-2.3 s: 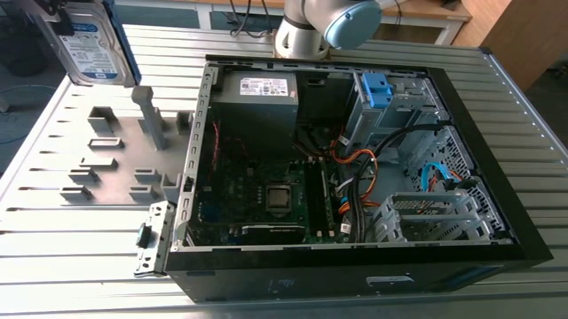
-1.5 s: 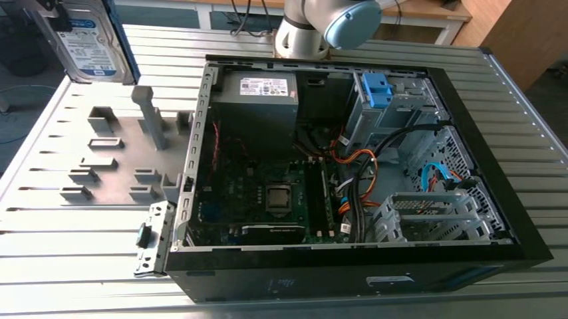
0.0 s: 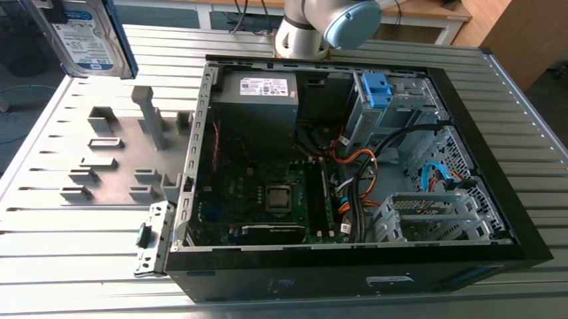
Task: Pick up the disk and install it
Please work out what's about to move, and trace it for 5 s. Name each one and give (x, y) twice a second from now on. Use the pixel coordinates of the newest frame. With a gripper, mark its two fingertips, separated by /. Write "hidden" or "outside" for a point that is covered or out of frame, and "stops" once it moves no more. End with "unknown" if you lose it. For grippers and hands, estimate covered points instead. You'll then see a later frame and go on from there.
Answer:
hard disk in blue caddy: (83, 35) (82, 33) (81, 31) (80, 29) (79, 27) (78, 25) (77, 23) (76, 21) (75, 19) stops
gripper: (66, 8)/(58, 19) (65, 6)/(57, 16) (64, 3)/(55, 13) (62, 0)/(54, 10) outside/(53, 8) outside/(51, 5) outside/(49, 3) outside outside outside outside

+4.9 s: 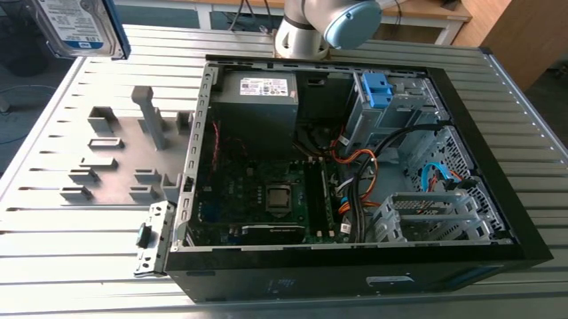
hard disk in blue caddy: (74, 16) (72, 14) (71, 12) (70, 10) (70, 9) (71, 8) (75, 8) (80, 8) (84, 8) (89, 8) (93, 8)

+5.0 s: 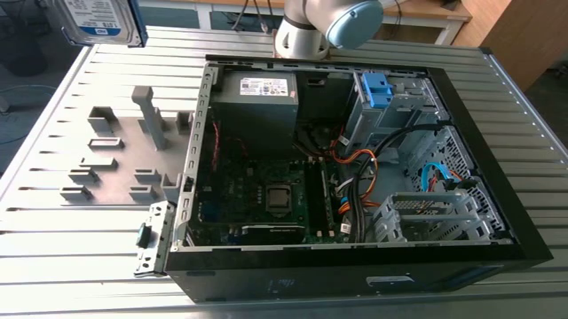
hard disk in blue caddy: (93, 8) (98, 8) (102, 8) (106, 8) (108, 8) (111, 8) (115, 8) (118, 8) (122, 8) (126, 8) (130, 8)

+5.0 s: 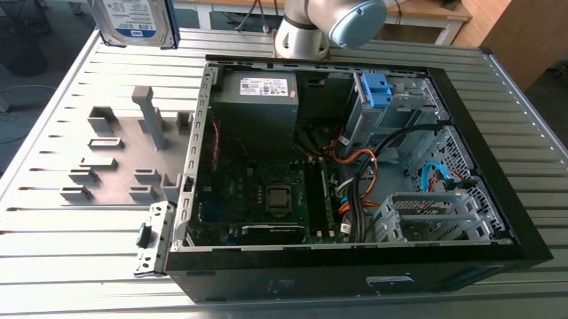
hard disk in blue caddy: (130, 8) (133, 8) (137, 8) (140, 8) (144, 8) (148, 8) (152, 8) (156, 8) (161, 8) (165, 8) (169, 8)

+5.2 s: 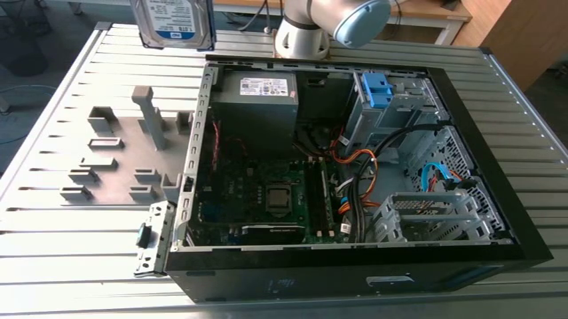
hard disk in blue caddy: (170, 8) (175, 8) (179, 8) (183, 8) (187, 8) (191, 8) (195, 9) (200, 9) (203, 9) (208, 9) (213, 9)

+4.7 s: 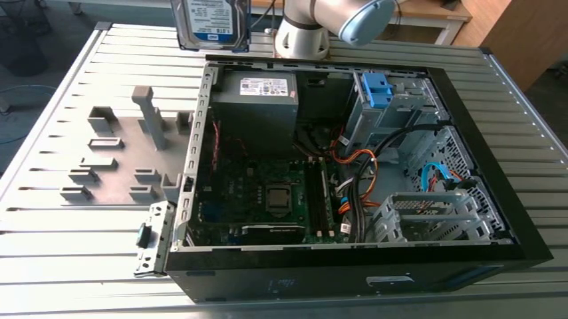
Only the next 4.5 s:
hard disk in blue caddy: (210, 9) (215, 9) (219, 9) (224, 9) (229, 10) (233, 10) (238, 10) (243, 10) (247, 10) (251, 11)

